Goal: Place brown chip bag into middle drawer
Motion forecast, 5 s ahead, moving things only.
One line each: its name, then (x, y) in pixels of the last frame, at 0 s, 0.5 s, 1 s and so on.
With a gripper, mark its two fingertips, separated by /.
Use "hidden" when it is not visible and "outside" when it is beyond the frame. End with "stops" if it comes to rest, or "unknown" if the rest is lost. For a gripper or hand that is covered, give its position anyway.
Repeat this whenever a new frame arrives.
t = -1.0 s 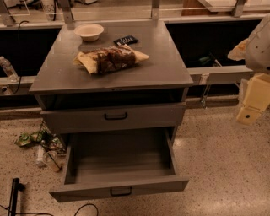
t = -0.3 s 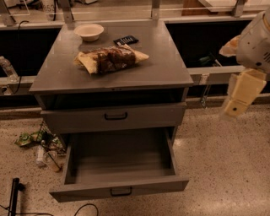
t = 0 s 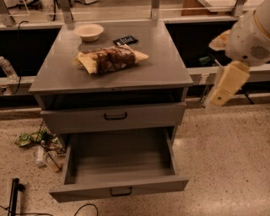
brown chip bag: (110, 59) (110, 59) (110, 59) (110, 59) (110, 59) (110, 59) (109, 59) (108, 58) (108, 58) (116, 63) (119, 79)
robot gripper: (208, 106)/(210, 45) (174, 88)/(182, 32) (157, 80)/(169, 26) (142, 75)/(153, 21) (121, 70)/(125, 16) (104, 73)/(108, 27) (95, 73)/(97, 39) (90, 69)/(91, 48) (92, 66)/(93, 53) (100, 62)/(102, 53) (105, 81)/(108, 73)

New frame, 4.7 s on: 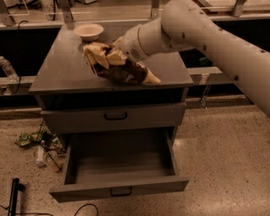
brown chip bag: (118, 65) (120, 86) (121, 107) (121, 115) (121, 129) (126, 143) (129, 154) (131, 159) (128, 165) (125, 171) (125, 171)
robot gripper: (103, 60)/(105, 52) (107, 92)/(109, 83) (111, 123)/(113, 114) (111, 130)/(113, 121) (113, 139)/(115, 130) (118, 144)/(119, 136) (121, 149)/(122, 143) (123, 154)/(124, 147) (123, 158)/(130, 140) (124, 162)/(139, 132) (128, 164)/(150, 127)

